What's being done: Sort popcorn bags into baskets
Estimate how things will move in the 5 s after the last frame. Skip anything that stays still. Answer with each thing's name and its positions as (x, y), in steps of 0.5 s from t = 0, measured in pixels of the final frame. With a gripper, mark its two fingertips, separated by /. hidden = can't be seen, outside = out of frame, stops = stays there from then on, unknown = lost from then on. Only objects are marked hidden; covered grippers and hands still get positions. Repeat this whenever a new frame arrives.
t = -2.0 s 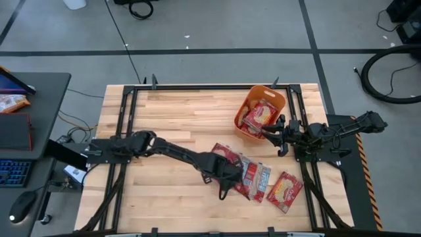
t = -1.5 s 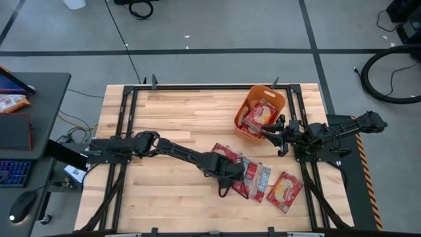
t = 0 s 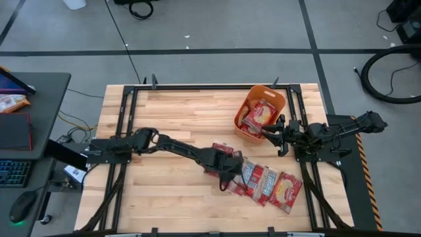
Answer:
red popcorn bag: (218, 160) (219, 160) (219, 159) (220, 158) (224, 159) (233, 148) (242, 130) (249, 110) (253, 110) (256, 115) (258, 115)
robot's left gripper: (232, 160)/(227, 161) (222, 173)/(220, 178) (218, 174)/(216, 179) (214, 172)/(213, 175) (220, 167)/(220, 167) (236, 140)/(236, 140) (251, 106)/(251, 106) (254, 86)/(254, 86) (265, 88)/(265, 88) (250, 116)/(250, 116) (255, 112)/(254, 116)

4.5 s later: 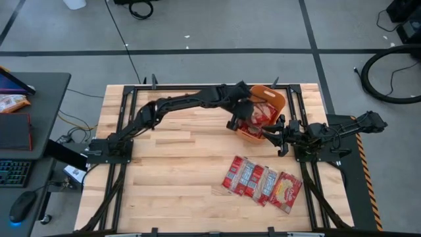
red and blue popcorn bag: (239, 175) (239, 175) (239, 175) (239, 175) (239, 175) (241, 175) (241, 174) (239, 163) (245, 147) (251, 131) (249, 122)
robot's left gripper: (250, 116)/(250, 116) (255, 112)/(254, 116) (253, 125)/(251, 131) (229, 163)/(227, 169) (226, 169)/(221, 172) (232, 172)/(227, 173) (232, 174)/(231, 175) (234, 165)/(234, 165) (239, 147)/(239, 147) (243, 123)/(243, 123) (242, 109)/(242, 109)

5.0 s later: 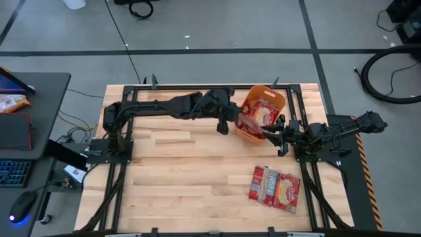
red and blue popcorn bag: (249, 122) (250, 104) (251, 104) (252, 109) (253, 112) stops
robot's left gripper: (242, 109)/(242, 109) (242, 94)/(242, 94) (246, 102)/(246, 102) (245, 106)/(245, 106) (248, 108)/(249, 113) (244, 142)/(243, 146) (216, 150)/(216, 150) (202, 141)/(202, 141) (184, 132)/(184, 133) (173, 128)/(173, 129) (172, 128)/(173, 129)
robot's right gripper: (261, 133)/(261, 127) (261, 133)/(261, 127) (261, 133)/(261, 127) (261, 133)/(261, 127) (261, 133)/(261, 127) (261, 133)/(261, 127) (261, 133)/(261, 127) (263, 132)/(262, 127) (246, 147)/(247, 141) (249, 172)/(248, 166) (254, 180)/(252, 173)

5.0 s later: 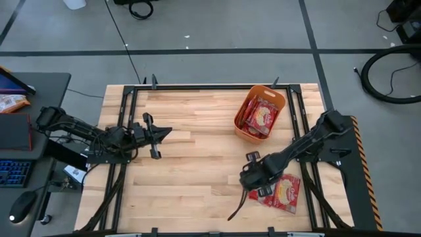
red and blue popcorn bag: (264, 186) (264, 186) (264, 186) (264, 185) (263, 183) (255, 157) (258, 127) (260, 116) stops
robot's right gripper: (254, 180)/(252, 173) (257, 185)/(251, 179) (268, 186)/(262, 181) (267, 185)/(263, 183) (264, 181)/(264, 181) (256, 157)/(256, 157) (263, 119)/(262, 119) (262, 109)/(261, 107) (256, 113)/(255, 105) (252, 168)/(249, 160) (284, 193)/(282, 186)

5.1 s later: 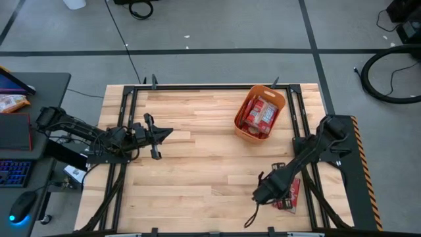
red popcorn bag: (286, 193) (269, 182) (248, 168) (220, 147) (220, 147) (221, 146) (227, 136) (246, 118) (262, 113) stops
robot's right gripper: (286, 194)/(285, 187) (290, 193)/(291, 186) (248, 171)/(248, 164) (235, 164)/(234, 157) (225, 158)/(224, 152) (224, 153)/(224, 152) (223, 143)/(223, 143) (253, 123)/(253, 123) (267, 118)/(267, 118) (264, 111)/(265, 106) (257, 132)/(259, 127)

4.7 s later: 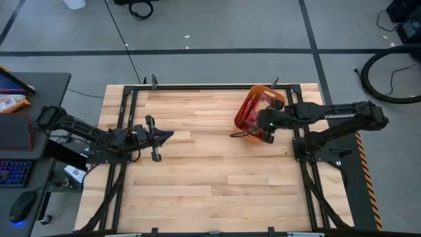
robot's left gripper: (174, 132)/(174, 132) (164, 128)/(164, 128) (159, 122)/(159, 123) (153, 118)/(153, 118) (154, 135)/(154, 137) stops
robot's right gripper: (259, 124)/(261, 119) (256, 135)/(258, 131) (257, 134)/(258, 130) (261, 133)/(261, 128) (262, 128)/(263, 124) stops

